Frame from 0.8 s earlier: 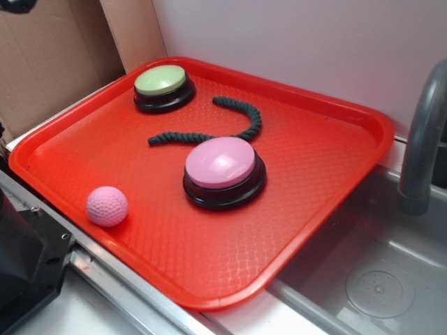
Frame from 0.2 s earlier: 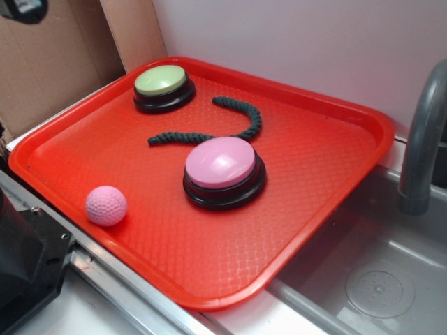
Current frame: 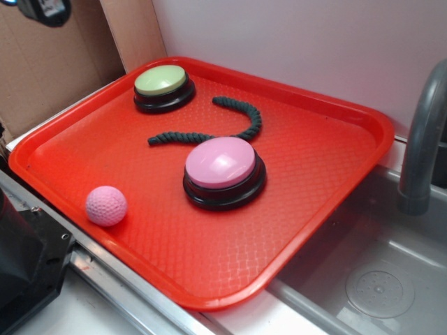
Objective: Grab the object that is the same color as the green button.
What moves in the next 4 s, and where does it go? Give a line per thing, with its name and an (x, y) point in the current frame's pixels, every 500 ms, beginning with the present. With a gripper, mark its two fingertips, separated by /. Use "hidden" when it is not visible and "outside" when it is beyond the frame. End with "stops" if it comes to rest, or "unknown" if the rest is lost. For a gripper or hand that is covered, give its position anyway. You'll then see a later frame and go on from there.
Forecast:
dark green rope: (221, 128) (221, 128) (221, 128) (221, 128) (221, 128) (221, 129) (220, 131) (220, 130) (206, 110)
robot's right gripper: (26, 10)/(59, 25) (93, 23)/(111, 52) (138, 51)/(142, 83) (168, 90)/(167, 123) (176, 115)/(173, 147) (180, 124)/(177, 156) (182, 135)/(180, 156) (182, 138)/(181, 149) (160, 107)/(164, 114)

